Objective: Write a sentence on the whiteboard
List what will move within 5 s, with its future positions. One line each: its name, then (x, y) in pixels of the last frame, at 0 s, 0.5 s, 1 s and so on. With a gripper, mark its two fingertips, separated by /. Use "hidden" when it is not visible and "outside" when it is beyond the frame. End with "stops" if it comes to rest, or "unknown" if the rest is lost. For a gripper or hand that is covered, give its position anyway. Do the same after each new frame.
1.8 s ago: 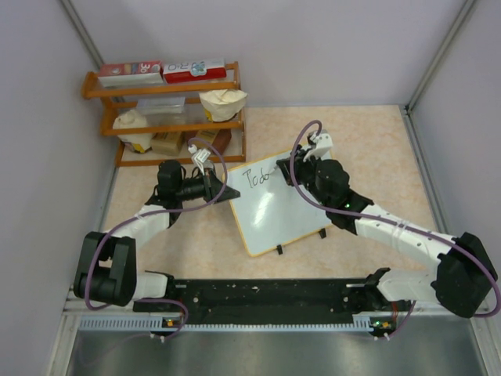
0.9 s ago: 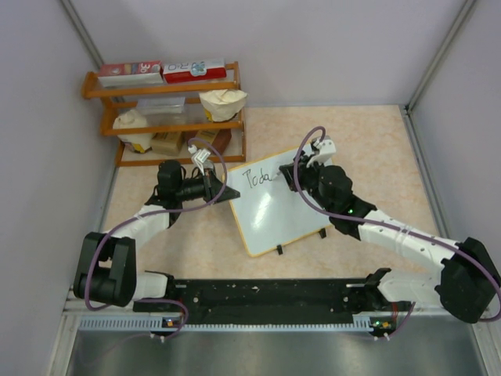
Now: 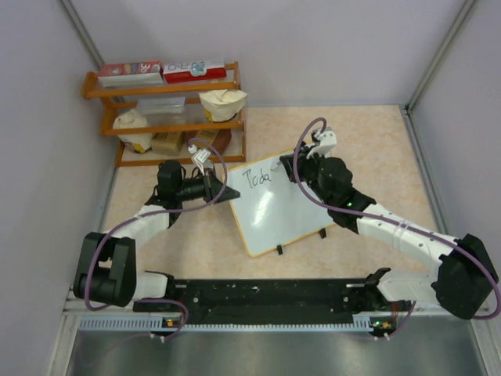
white marker with black cap: (289, 157) (291, 157) (293, 158) (292, 157) (293, 165) (294, 172) (297, 164) (298, 155) (296, 157) (298, 157) (301, 155)
robot's right gripper: (283, 156)/(284, 156) (285, 166)/(286, 166) (287, 160)/(287, 160) (286, 157)/(287, 157) (288, 165)/(288, 165) (286, 175)/(287, 175) (294, 162)/(295, 162) (291, 155)/(291, 155) (290, 158)/(291, 158) (292, 157)/(293, 157) (296, 155)/(297, 155)

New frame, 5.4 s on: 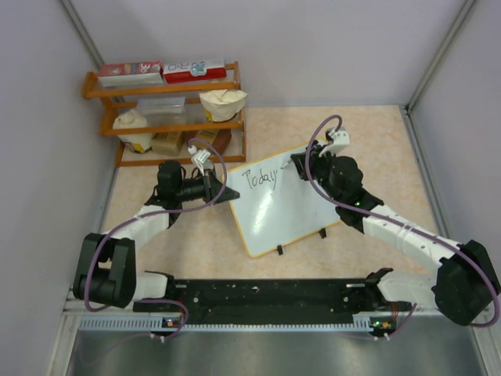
white marker with black cap: (300, 154) (299, 157) (300, 161) (299, 166) (306, 162) (316, 155) (317, 156) (315, 155) (314, 153) (312, 157) (315, 158)
robot's right gripper: (294, 155)/(295, 155) (293, 159)/(294, 159) (295, 161)/(296, 161) (293, 166)/(293, 166) (297, 163)/(297, 163) (312, 155)/(312, 155) (311, 156)/(312, 156) (310, 155)/(311, 155) (308, 153)/(309, 153) (307, 157)/(307, 157) (309, 158)/(310, 158)

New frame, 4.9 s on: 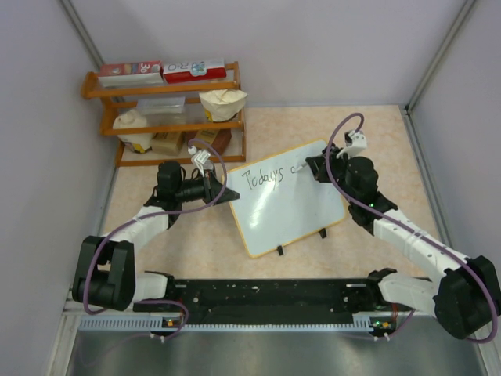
white marker with black cap: (315, 158) (315, 154) (317, 159) (322, 158) (306, 169) (277, 189) (272, 185) (270, 185) (271, 195) (270, 200) (266, 193)
robot's right gripper: (309, 158)/(310, 158) (309, 153)/(310, 153) (311, 160)/(312, 160) (317, 157)/(318, 157) (295, 174)/(296, 174) (269, 190)/(270, 190) (265, 185)/(265, 185) (262, 186)/(263, 185) (263, 196)/(264, 196) (262, 202)/(262, 202) (258, 193)/(258, 192)

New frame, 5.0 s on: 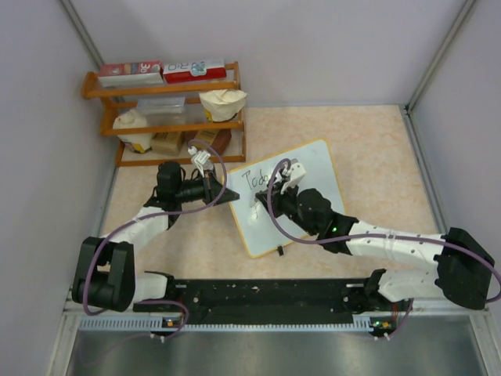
white marker with black cap: (266, 193) (269, 191) (274, 189) (276, 188) (277, 189) (278, 187) (279, 186) (280, 186) stops
robot's right gripper: (258, 193)/(258, 193) (260, 192)/(261, 192) (268, 189)/(268, 189) (271, 186)/(272, 185) (272, 191)/(273, 191) (273, 192)/(274, 192) (274, 186)/(275, 186) (274, 186)/(275, 185) (277, 184)/(278, 184) (278, 188)/(279, 188) (277, 188)/(278, 188)

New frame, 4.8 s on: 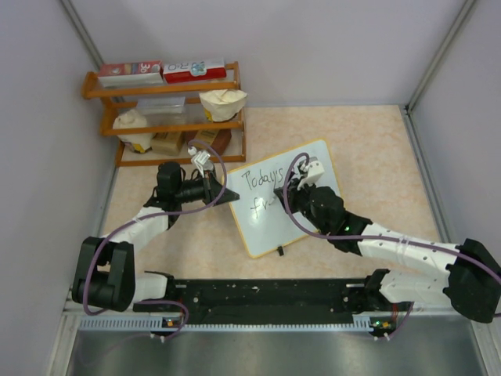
white marker with black cap: (283, 188) (286, 184) (285, 184) (284, 186) (286, 187) (291, 181) (291, 179) (290, 181) (291, 183) (290, 186) (296, 177)
robot's right gripper: (277, 189)/(278, 188) (281, 185)/(281, 185) (281, 182)/(282, 182) (278, 188)/(278, 188) (282, 189)/(283, 188) (287, 182)/(288, 182) (288, 178)/(289, 178) (286, 181)/(286, 181) (287, 184)/(288, 184) (284, 187)/(285, 187) (290, 178)/(290, 178)

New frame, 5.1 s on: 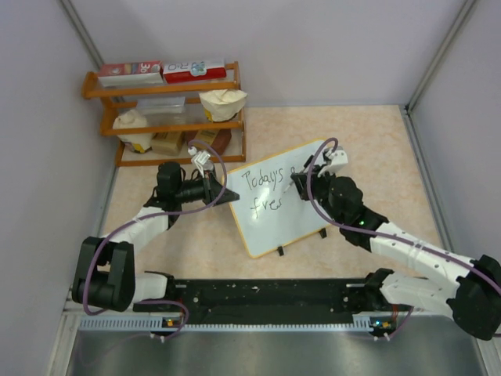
white marker with black cap: (298, 174) (298, 172) (296, 173) (296, 180) (297, 185) (297, 180) (298, 178) (300, 178) (303, 179) (309, 179) (320, 177)
robot's right gripper: (294, 174)/(295, 174) (294, 172)/(295, 172) (291, 172)/(291, 172) (291, 180)/(291, 180) (291, 186)/(292, 185) (292, 179)/(293, 179) (293, 177)/(294, 177) (294, 181)/(294, 181) (295, 185)/(296, 185) (304, 178)/(305, 178) (321, 176)/(322, 176)

